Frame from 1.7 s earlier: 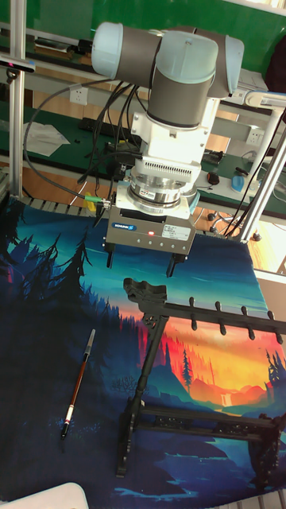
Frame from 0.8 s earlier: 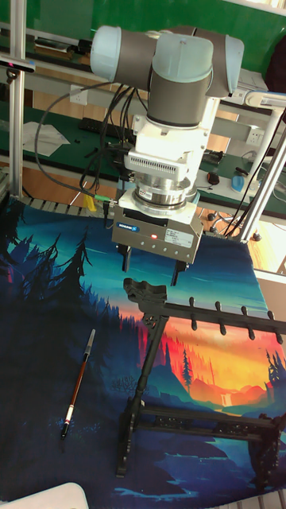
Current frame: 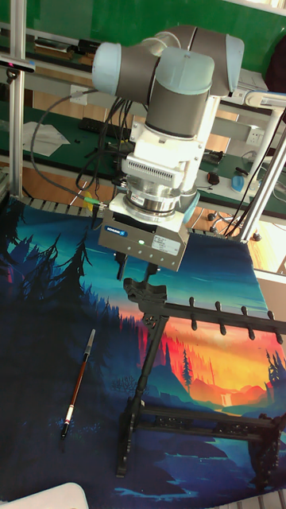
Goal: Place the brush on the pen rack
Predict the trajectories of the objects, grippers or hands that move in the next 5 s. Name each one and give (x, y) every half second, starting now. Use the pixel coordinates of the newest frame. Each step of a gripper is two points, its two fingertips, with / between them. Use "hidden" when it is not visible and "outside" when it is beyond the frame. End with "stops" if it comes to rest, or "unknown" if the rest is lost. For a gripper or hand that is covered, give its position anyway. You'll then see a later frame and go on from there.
black two-finger gripper: (119, 280)/(144, 287) (124, 287)/(135, 291) (126, 290)/(133, 292) (124, 291)/(132, 293) (120, 294)/(127, 295) (120, 295)/(127, 296) (122, 296)/(129, 298) (113, 304)/(121, 306) (106, 316)/(121, 318) (91, 351)/(107, 353) (76, 373)/(91, 375)

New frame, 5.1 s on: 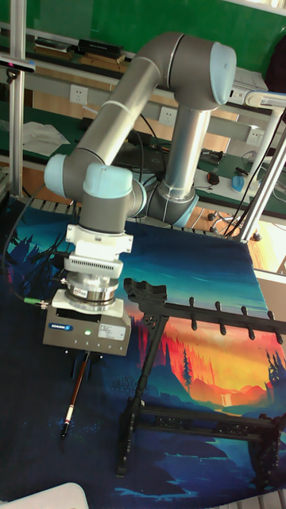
brown calligraphy brush: (78, 385) (78, 385) (78, 385) (78, 385) (78, 385) (78, 385) (77, 384) (77, 384) (79, 377) (87, 361) (94, 346)
black two-finger gripper: (73, 378)/(88, 380) (72, 384)/(87, 386) (71, 388)/(86, 390) (70, 391)/(84, 393) (70, 389)/(84, 391) (69, 387)/(83, 389) (70, 386)/(82, 388) (72, 386)/(80, 387) (76, 378)/(83, 380) (84, 360)/(91, 361) (92, 342)/(99, 343)

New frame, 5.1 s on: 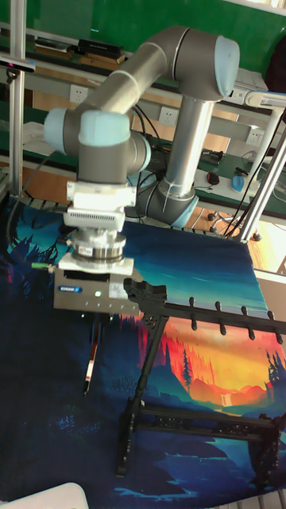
brown calligraphy brush: (94, 346) (126, 318) (157, 290) (176, 284) (195, 278) (208, 274) (219, 270) (222, 269) (223, 269) (221, 269) (207, 273)
black two-finger gripper: (92, 342)/(99, 343) (122, 315)/(130, 315) (153, 287)/(161, 287) (171, 282)/(179, 281) (189, 277)/(197, 275) (201, 273)/(210, 271) (212, 271)/(222, 268) (214, 270)/(224, 267) (215, 270)/(224, 267) (213, 271)/(222, 267) (201, 275)/(210, 272)

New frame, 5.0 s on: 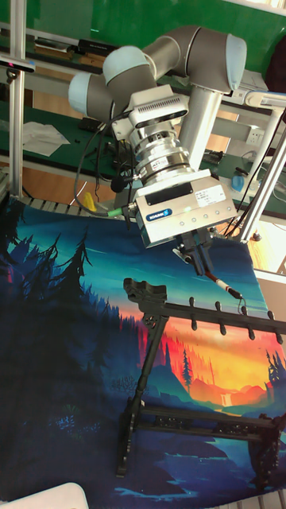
brown calligraphy brush: (207, 273) (210, 273) (213, 273) (210, 276) (207, 280) (206, 284) (215, 360) (214, 375) (221, 378) (221, 378) (218, 377)
black two-finger gripper: (201, 275)/(210, 272) (203, 275)/(212, 272) (206, 274)/(215, 271) (203, 277)/(212, 274) (200, 281)/(210, 278) (199, 284)/(208, 282) (189, 292)/(204, 288) (175, 299)/(201, 293) (145, 307)/(170, 306) (125, 313)/(145, 313) (104, 319)/(118, 320)

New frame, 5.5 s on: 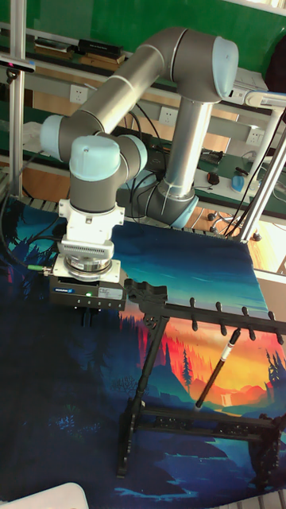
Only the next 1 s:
black two-finger gripper: (83, 326)/(90, 327) (85, 330)/(93, 330) (87, 333)/(94, 333)

